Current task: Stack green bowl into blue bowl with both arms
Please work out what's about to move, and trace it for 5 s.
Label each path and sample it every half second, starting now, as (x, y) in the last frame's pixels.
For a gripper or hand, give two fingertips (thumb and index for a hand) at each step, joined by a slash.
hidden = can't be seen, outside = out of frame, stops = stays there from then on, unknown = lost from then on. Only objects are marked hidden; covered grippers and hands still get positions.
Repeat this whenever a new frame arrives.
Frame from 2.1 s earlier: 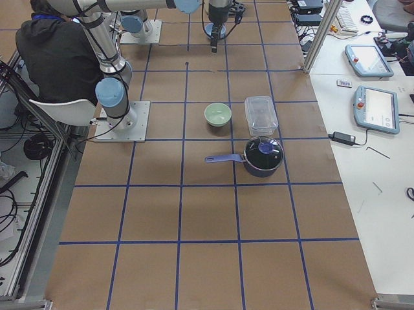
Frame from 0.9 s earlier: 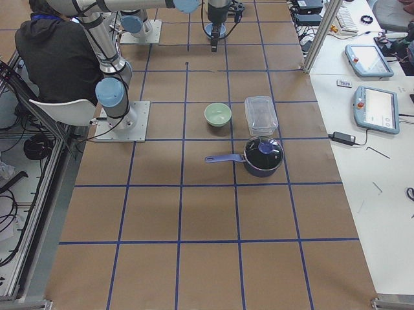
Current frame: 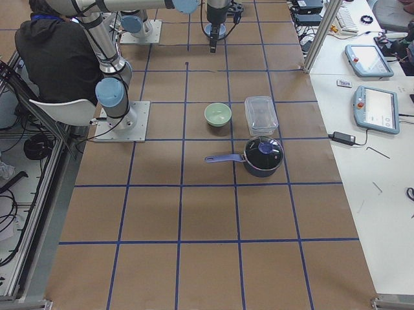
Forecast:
green bowl: (218, 114) (218, 114) (218, 114) (218, 114) (218, 114) (218, 114) (218, 114) (218, 114) (217, 113) (216, 111) (218, 103)
blue bowl: (215, 31) hidden hidden hidden hidden hidden (223, 45) (225, 62) (224, 64) stops
left gripper: (213, 52)/(213, 48) (214, 62)/(214, 58) (215, 71)/(216, 67) (215, 80)/(217, 76) (215, 91)/(217, 87) (214, 101)/(217, 97) (213, 110)/(216, 106) (211, 115)/(212, 110) (211, 110)/(212, 106) (211, 105)/(212, 102) (214, 96)/(215, 93)
right gripper: outside outside outside outside outside outside (222, 40)/(222, 38) (222, 57)/(222, 54) (222, 56)/(222, 53) (221, 56)/(221, 52) outside

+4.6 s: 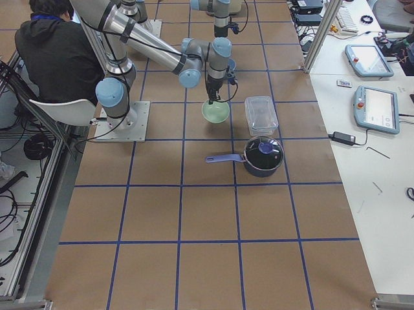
green bowl: (215, 111) (219, 101) (223, 88) (229, 70) (230, 63) (229, 60) (225, 58) (223, 58) (223, 60) stops
left gripper: (211, 104)/(212, 101) (215, 95)/(216, 92) (220, 82)/(220, 79) (228, 64)/(228, 61) (229, 58)/(229, 56) (228, 55)/(228, 53) (224, 53)/(224, 51) (224, 52)/(224, 50) (229, 52)/(229, 49) (234, 51)/(235, 48) (235, 51)/(235, 48)

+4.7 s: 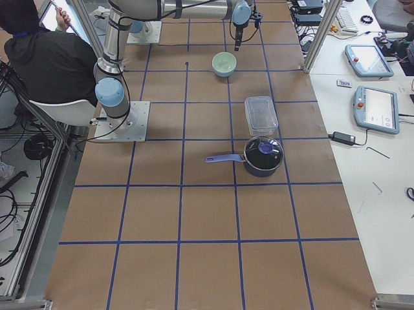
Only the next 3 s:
left gripper: (236, 51)/(237, 47) (234, 52)/(234, 48) (232, 52)/(232, 48) (229, 53)/(229, 49) (222, 54)/(222, 50) (217, 55)/(217, 51) (215, 55)/(216, 51)
human hand: (58, 9)/(62, 10) (56, 12)/(61, 12) (55, 15)/(60, 15) (54, 18)/(59, 16) (54, 14)/(59, 13) (54, 11)/(59, 10) outside

